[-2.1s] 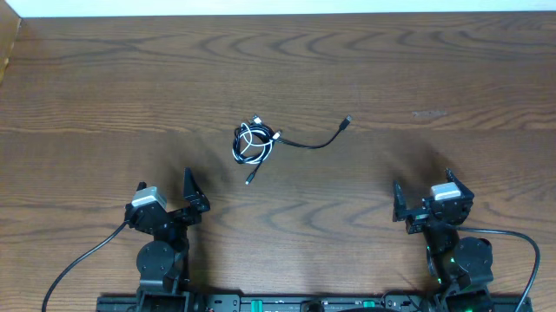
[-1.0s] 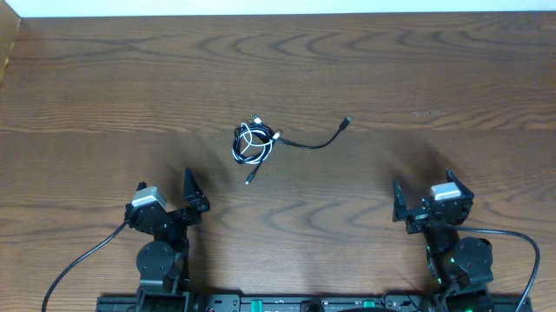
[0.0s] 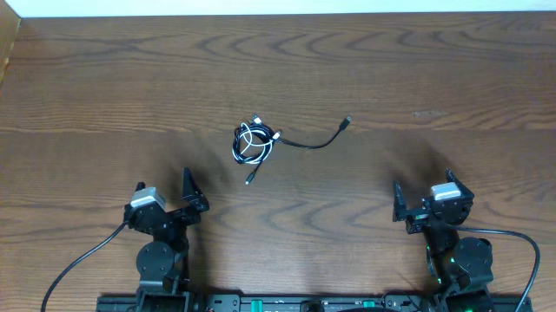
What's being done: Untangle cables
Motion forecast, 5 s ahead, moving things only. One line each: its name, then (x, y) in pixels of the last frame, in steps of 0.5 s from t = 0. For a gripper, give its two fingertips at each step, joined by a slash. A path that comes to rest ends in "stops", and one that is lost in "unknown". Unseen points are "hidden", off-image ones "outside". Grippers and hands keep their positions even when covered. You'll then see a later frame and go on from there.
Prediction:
robot's left gripper: (144, 182)/(187, 169) (135, 168)/(178, 159) (138, 162)/(183, 160) (122, 147)/(175, 139) (168, 123)/(213, 110) (208, 131)/(210, 131) (213, 144)/(216, 143) (207, 161)/(220, 157) (207, 166)/(222, 161) stops
robot's right gripper: (396, 182)/(443, 171) (396, 182)/(443, 172) (396, 182)/(443, 171) (395, 182)/(442, 172) (395, 182)/(442, 172) (395, 182)/(442, 172) (395, 182)/(442, 172) (395, 182)/(442, 172) (387, 185)/(433, 170) (386, 180)/(436, 156) (394, 136)/(448, 110)

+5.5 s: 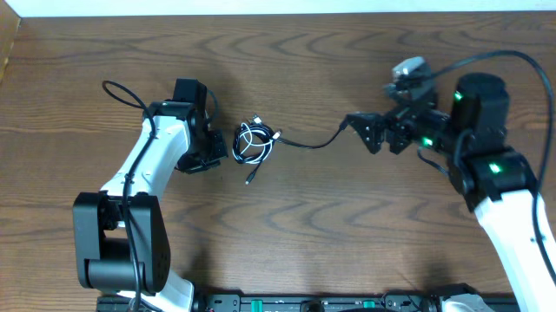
white cable: (254, 142) (254, 142) (254, 142) (254, 142) (254, 142) (254, 142) (254, 142) (253, 141) (254, 142) (257, 154) (258, 157)
robot's right gripper: (349, 115)/(383, 91) (337, 117)/(337, 117) (317, 120)/(326, 114) (309, 122)/(325, 121) (284, 144)/(312, 142) (280, 148)/(302, 145) (274, 143)/(281, 142) (264, 147)/(278, 144) (270, 151)/(270, 151) (259, 151)/(290, 142) (272, 143)/(277, 141)

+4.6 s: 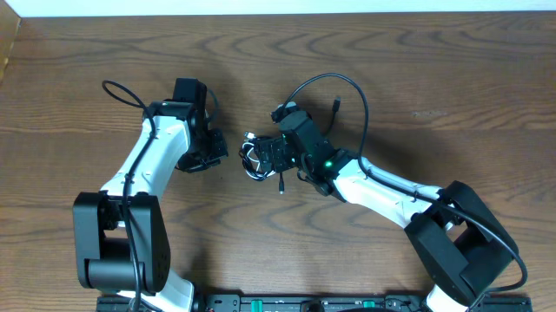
robot's left gripper: (214, 162)/(216, 161) (214, 162)/(216, 161) (214, 162)/(216, 161) (214, 161)/(216, 161) (214, 161)/(216, 161) (214, 161)/(216, 161) (216, 161)/(218, 161) (223, 160)/(230, 158) stops
robot's right gripper: (255, 149)/(288, 139) (272, 144)/(278, 143) (266, 151)/(286, 146) (265, 151)/(284, 146) (262, 151)/(284, 145) (262, 151)/(284, 144) (262, 151)/(283, 145) (272, 148)/(274, 148) (266, 150)/(280, 146) (268, 133)/(304, 135) (282, 141)/(295, 142)

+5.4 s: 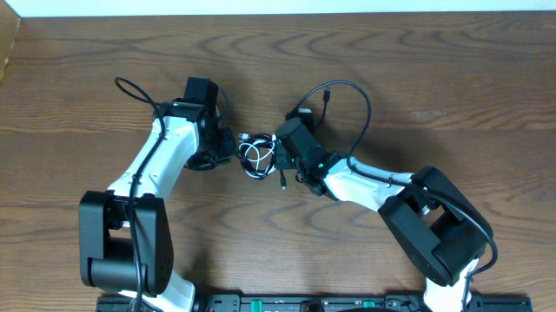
black cable: (270, 147) (270, 147) (270, 147) (270, 147) (270, 147) (268, 146) (273, 141) (285, 134) (295, 138) (305, 143) (305, 140)
white cable: (257, 156) (258, 155) (259, 154) (260, 155) (260, 155) (258, 155) (263, 148) (275, 139) (286, 143) (296, 148) (297, 144)
robot's left gripper: (222, 160)/(228, 158) (223, 160)/(224, 160) (234, 143)/(236, 142) (243, 156)/(246, 154) (239, 156)/(246, 153) (237, 160)/(244, 157) (243, 159)/(245, 158) (263, 125)/(265, 126) (278, 132)/(280, 133) (287, 136)/(288, 137) (289, 136)/(290, 137)
robot's right gripper: (281, 145)/(287, 145) (282, 146)/(282, 146) (322, 138)/(322, 138) (325, 140)/(327, 140) (325, 140)/(327, 140) (325, 140)/(327, 140) (325, 140)/(327, 140) (293, 143)/(309, 138) (300, 128)/(319, 125) (334, 116)/(347, 119) (342, 122)/(345, 123)

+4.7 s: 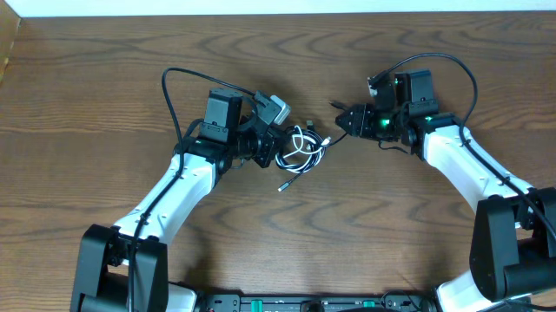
black cable: (308, 145) (303, 136) (297, 128) (292, 128) (286, 128) (285, 128) (293, 129) (307, 140) (314, 150) (315, 152) (314, 157)
white cable: (301, 150) (295, 140) (289, 131) (285, 131) (281, 132) (281, 132) (289, 134) (300, 141) (305, 146) (305, 149) (305, 153)
robot's left gripper: (289, 137)/(290, 138) (290, 134)/(291, 135) (273, 121)/(274, 121) (272, 120)/(273, 121) (263, 124)/(264, 124) (268, 126)/(269, 125) (278, 126)/(280, 126) (288, 131)/(290, 132) (295, 134)/(296, 135) (294, 138)/(295, 139) (295, 139)/(296, 140)
robot's right gripper: (337, 120)/(350, 124) (343, 122)/(343, 122) (324, 120)/(324, 120) (300, 98)/(300, 98) (286, 110)/(286, 110) (284, 120)/(284, 120) (291, 113)/(303, 111) (334, 102)/(346, 103) (351, 110)/(369, 115) (349, 148)/(362, 146) (333, 172)/(339, 164)

